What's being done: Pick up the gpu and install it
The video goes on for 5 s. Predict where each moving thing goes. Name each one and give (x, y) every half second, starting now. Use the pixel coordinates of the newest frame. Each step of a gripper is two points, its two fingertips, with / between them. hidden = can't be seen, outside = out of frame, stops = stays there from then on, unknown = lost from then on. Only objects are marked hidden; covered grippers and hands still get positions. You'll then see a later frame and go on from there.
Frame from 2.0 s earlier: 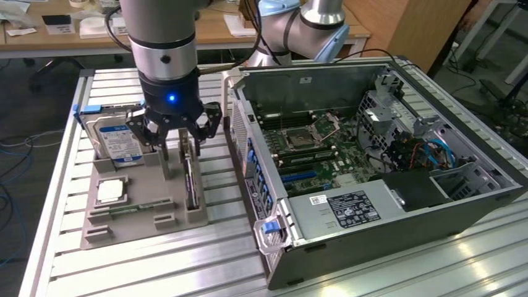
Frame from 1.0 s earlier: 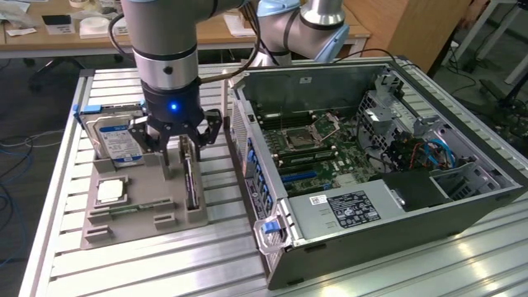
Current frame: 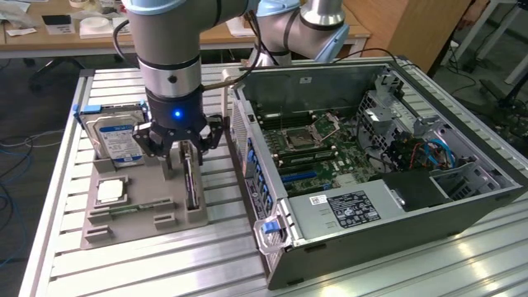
gripper: (198, 163)/(171, 166) (199, 164)/(171, 168) (199, 166)/(171, 170) (199, 167)/(172, 171) (199, 169)/(172, 173) (199, 171)/(172, 175) (198, 173)/(172, 176) (199, 175)/(172, 178) stops

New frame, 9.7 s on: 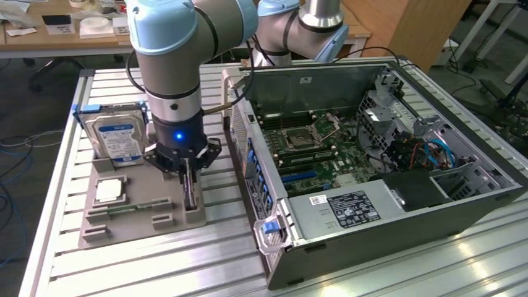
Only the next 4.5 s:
graphics card: (187, 172) (186, 169) (186, 166) (185, 163) (185, 161) (185, 159) (184, 157) (184, 155) (183, 151) (182, 148)
gripper: (193, 180)/(183, 181) (192, 177)/(182, 178) (192, 172)/(181, 173) (191, 167)/(181, 168) (191, 167)/(181, 168) (191, 167)/(181, 168) (191, 166)/(180, 167) (190, 162)/(180, 163) (190, 158)/(179, 159) (189, 155)/(179, 156)

